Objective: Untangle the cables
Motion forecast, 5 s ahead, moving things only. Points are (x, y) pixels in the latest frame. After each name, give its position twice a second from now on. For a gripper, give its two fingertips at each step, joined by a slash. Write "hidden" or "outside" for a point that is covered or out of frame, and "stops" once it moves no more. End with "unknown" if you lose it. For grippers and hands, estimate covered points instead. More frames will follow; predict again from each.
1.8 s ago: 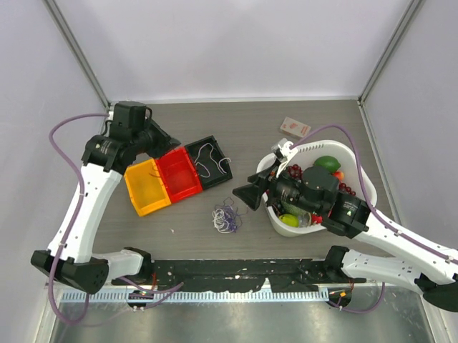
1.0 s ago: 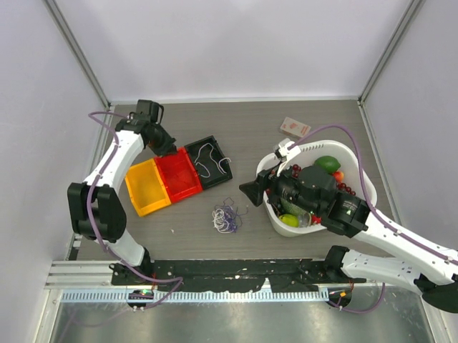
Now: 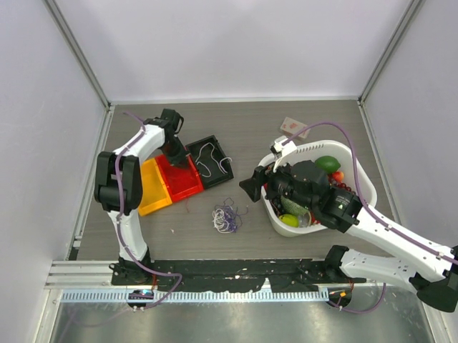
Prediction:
robot's left gripper: (185, 169)/(187, 168) (173, 165)/(187, 156) (191, 201)/(207, 192) (197, 210)/(207, 203) (200, 200)/(200, 200) (190, 177)/(190, 177) (181, 173)/(186, 170) (178, 173)/(191, 163) (215, 207)/(225, 203) (232, 210)/(238, 208) (227, 214)/(233, 212)
robot's right gripper: (241, 183)/(258, 173) (236, 188)/(252, 178) (237, 188)/(253, 178) (242, 188)/(259, 179) (243, 187)/(260, 178) (243, 187)/(260, 178) (244, 187)/(260, 178) (241, 189)/(258, 180) (238, 196)/(254, 187) (243, 194)/(258, 186) (242, 196)/(257, 188)

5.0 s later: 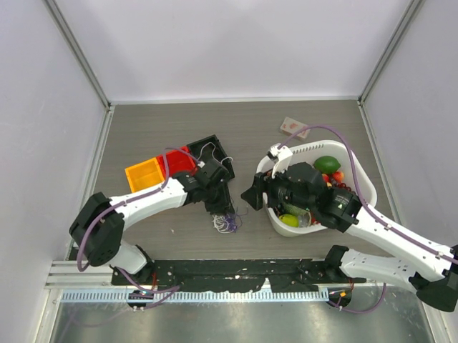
thin dark purple cable: (229, 214) (227, 211) (227, 197) (228, 184) (223, 166) (202, 152) (165, 175) (152, 184) (152, 189) hidden (152, 187)
white cable: (223, 221) (223, 221) (222, 213) (221, 206) (228, 216) (236, 234) stops
long purple cable: (230, 217) (228, 217) (227, 210) (228, 203) (235, 213) (245, 230) stops
coiled purple cable: (230, 219) (228, 219) (227, 211) (227, 204) (234, 213) (247, 231) stops
robot's left gripper: (227, 213)/(233, 212) (224, 201)/(224, 201) (223, 173)/(223, 173) (227, 166)/(227, 166) (225, 138)/(225, 138) (194, 121)/(194, 121) (163, 152)/(163, 152) (148, 163)/(148, 163) (142, 176)/(152, 163) (195, 202)/(205, 194) (228, 226)/(237, 224)
robot's right gripper: (242, 196)/(258, 187) (236, 205)/(251, 196) (222, 204)/(235, 192) (213, 177)/(227, 167) (227, 209)/(233, 205) (228, 215)/(240, 207) (234, 192)/(247, 183) (240, 191)/(254, 182) (242, 192)/(255, 184) stops

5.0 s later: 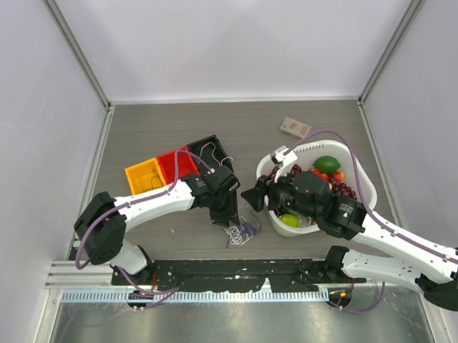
white cable: (237, 232) (237, 232) (237, 232) (237, 232) (237, 232) (237, 232) (234, 230) (225, 225) (214, 198) (203, 222) (205, 222)
long purple cable: (245, 228) (245, 228) (245, 228) (245, 228) (244, 227) (243, 226) (237, 217) (229, 198) (207, 161) (204, 173) (203, 171)
coiled purple cable: (247, 229) (247, 229) (247, 229) (247, 229) (247, 229) (247, 229) (241, 225) (229, 216) (213, 183) (208, 207) (210, 203)
robot's left gripper: (230, 226)/(238, 224) (226, 234)/(234, 234) (232, 237)/(235, 237) (231, 236)/(231, 236) (230, 223)/(230, 223) (225, 217)/(225, 217) (226, 184)/(226, 184) (227, 151)/(227, 151) (189, 95)/(189, 95) (200, 100)/(200, 100) (189, 100)/(189, 100)
robot's right gripper: (242, 194)/(256, 185) (244, 197)/(257, 189) (244, 200)/(257, 191) (244, 201)/(257, 192) (241, 195)/(253, 186) (245, 193)/(260, 181) (230, 213)/(242, 198) (218, 204)/(229, 196) (234, 220)/(246, 212) (215, 195)/(231, 180) (212, 179)/(226, 167)

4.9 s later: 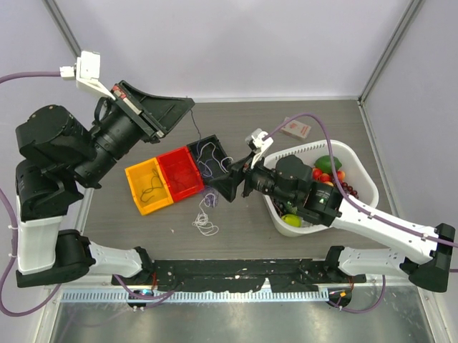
white cable: (205, 222) (205, 223) (205, 223) (205, 222) (205, 222) (205, 222) (210, 224) (213, 226) (208, 225) (208, 224) (215, 224)
long purple cable: (204, 168) (202, 177) (202, 179) (205, 177) (205, 177) (203, 176) (194, 170) (183, 168) (176, 159) (171, 148) (170, 131)
coiled purple cable: (210, 199) (209, 211) (209, 213) (210, 213) (210, 213) (209, 210) (212, 208) (215, 217) (201, 214) (199, 214) (217, 216)
robot's left gripper: (192, 100)/(192, 100) (189, 100)/(189, 100) (191, 101)/(191, 101) (192, 101)/(192, 101) (191, 101)/(191, 101) (191, 101)/(191, 101) (157, 86)/(157, 86) (138, 80)/(138, 80) (141, 68)/(141, 68) (130, 45)/(130, 45) (98, 4)/(98, 4)
robot's right gripper: (211, 181)/(227, 167) (208, 185)/(219, 177) (210, 198)/(224, 182) (214, 188)/(232, 174) (211, 192)/(224, 177) (209, 192)/(211, 190) (237, 218)/(238, 218) (239, 227)/(245, 222) (200, 199)/(213, 181) (187, 196)/(194, 189) (224, 226)/(228, 223)

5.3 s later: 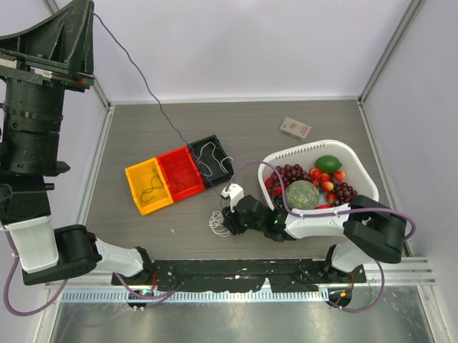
white cable: (219, 224) (220, 226) (220, 225) (200, 219) (192, 222) stops
long purple cable: (170, 123) (158, 140) (163, 141) (193, 145) (224, 168) (234, 181) (236, 173) stops
coiled purple cable: (225, 218) (224, 220) (224, 217) (206, 210) (198, 211) stops
robot's left gripper: outside (63, 2)/(63, 2) (67, 7)/(67, 7) (135, 105)/(135, 105) (187, 161)/(187, 161) (232, 183)/(232, 183) (240, 185)/(240, 185) (235, 181)/(235, 181) (238, 182)/(238, 182) (235, 180)/(237, 180) (233, 181)/(235, 180)
robot's right gripper: (224, 224)/(230, 218) (210, 216)/(224, 201) (193, 196)/(194, 195) (214, 144)/(215, 144) (224, 185)/(224, 185) (225, 175)/(225, 174) (226, 161)/(226, 161) (227, 165)/(227, 165) stops

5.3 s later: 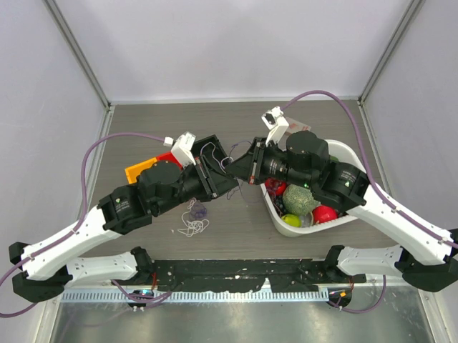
long purple cable: (235, 174) (235, 169) (236, 169) (234, 174) (223, 200) (222, 222) (230, 220) (232, 233) (237, 237) stops
robot's left gripper: (234, 181)/(237, 181) (236, 180)/(240, 180) (235, 178)/(239, 177) (236, 175)/(236, 175) (181, 169)/(181, 169) (183, 166)/(183, 166) (227, 181)/(227, 181) (249, 213)/(249, 213) (238, 219)/(253, 218) (231, 229)/(257, 236) (224, 225)/(246, 238)
robot's right gripper: (226, 169)/(227, 168) (226, 166)/(226, 166) (226, 166)/(226, 166) (225, 165)/(225, 165) (225, 176)/(242, 173) (225, 184)/(241, 177) (243, 187)/(260, 179) (263, 162)/(282, 155) (260, 165)/(279, 158) stops

